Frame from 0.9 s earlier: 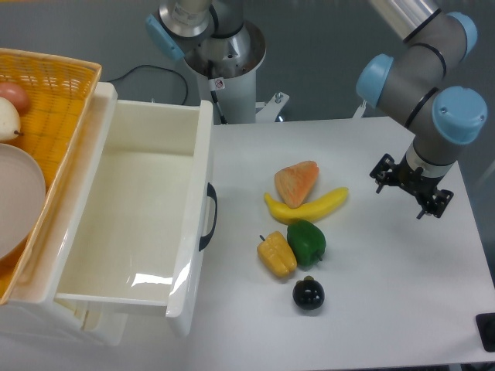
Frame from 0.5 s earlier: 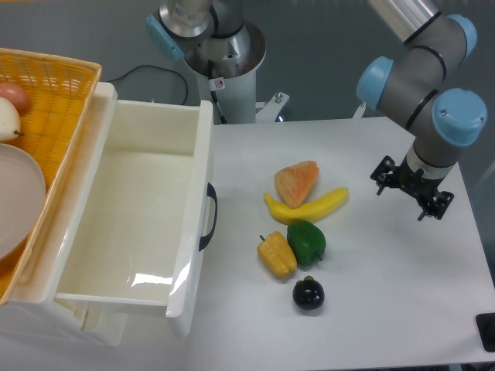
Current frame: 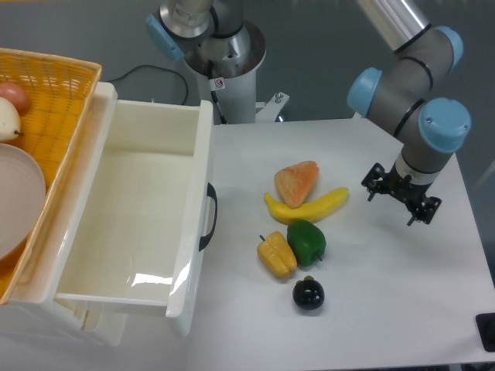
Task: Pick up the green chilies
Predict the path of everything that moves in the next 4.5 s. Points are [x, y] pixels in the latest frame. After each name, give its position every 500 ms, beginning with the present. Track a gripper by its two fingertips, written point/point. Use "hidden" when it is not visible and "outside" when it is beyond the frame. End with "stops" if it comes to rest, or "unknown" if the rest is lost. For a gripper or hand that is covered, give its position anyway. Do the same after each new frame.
green bell pepper: [306, 243] [306, 243] [306, 243] [306, 243] [306, 243] [306, 243] [306, 243] [310, 244] [335, 246] [362, 247]
gripper: [412, 221]/[376, 199] [399, 222]/[362, 201] [364, 229]/[325, 220] [344, 228]/[306, 225] [336, 233]/[298, 231] [330, 237]/[293, 235] [327, 237]/[295, 237] [320, 239]/[302, 238] [343, 244]/[330, 244] [385, 237]/[372, 235]

